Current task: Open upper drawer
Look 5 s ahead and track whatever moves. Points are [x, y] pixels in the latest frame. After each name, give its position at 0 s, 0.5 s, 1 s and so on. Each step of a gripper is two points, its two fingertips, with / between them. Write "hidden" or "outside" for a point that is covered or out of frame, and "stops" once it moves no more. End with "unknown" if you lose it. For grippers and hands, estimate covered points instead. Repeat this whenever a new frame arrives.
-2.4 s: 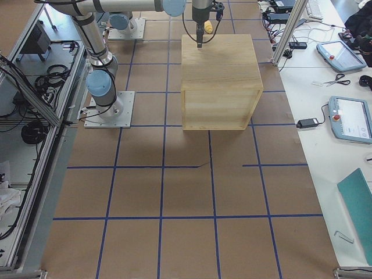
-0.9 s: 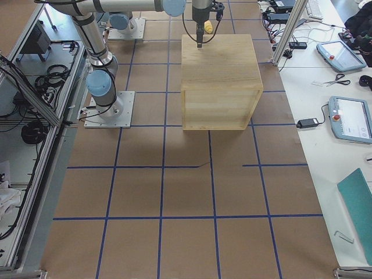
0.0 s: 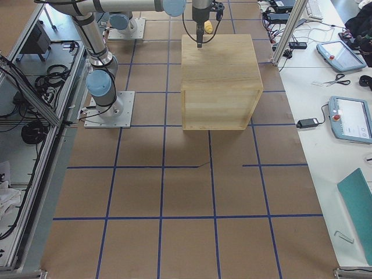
robot's left gripper: outside outside outside/[206, 4] [207, 11]/[209, 17] [207, 23]/[211, 28] [208, 30]/[211, 35] [209, 34]/[212, 38] [209, 35]/[213, 40] [208, 37]/[212, 42] [208, 39]/[212, 44] [207, 41]/[211, 46]

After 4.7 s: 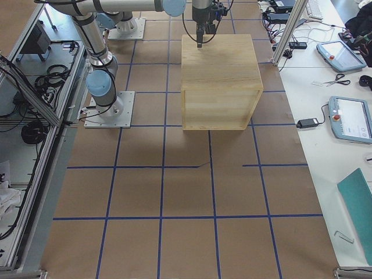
robot's left gripper: [208, 40]/[212, 45] [207, 42]/[211, 46] [208, 42]/[212, 47] [210, 41]/[213, 47] [210, 40]/[214, 46] [212, 38]/[215, 44] [213, 37]/[216, 43] [214, 35]/[217, 41] [215, 31]/[218, 38] [216, 27]/[219, 34] [218, 24]/[221, 31]

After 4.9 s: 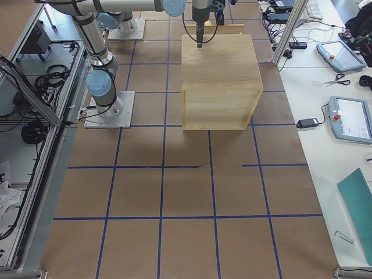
robot's left gripper: [217, 25]/[220, 32] [219, 20]/[221, 27] [219, 18]/[222, 25] [219, 17]/[222, 24] [216, 10]/[219, 18] outside outside outside outside stops

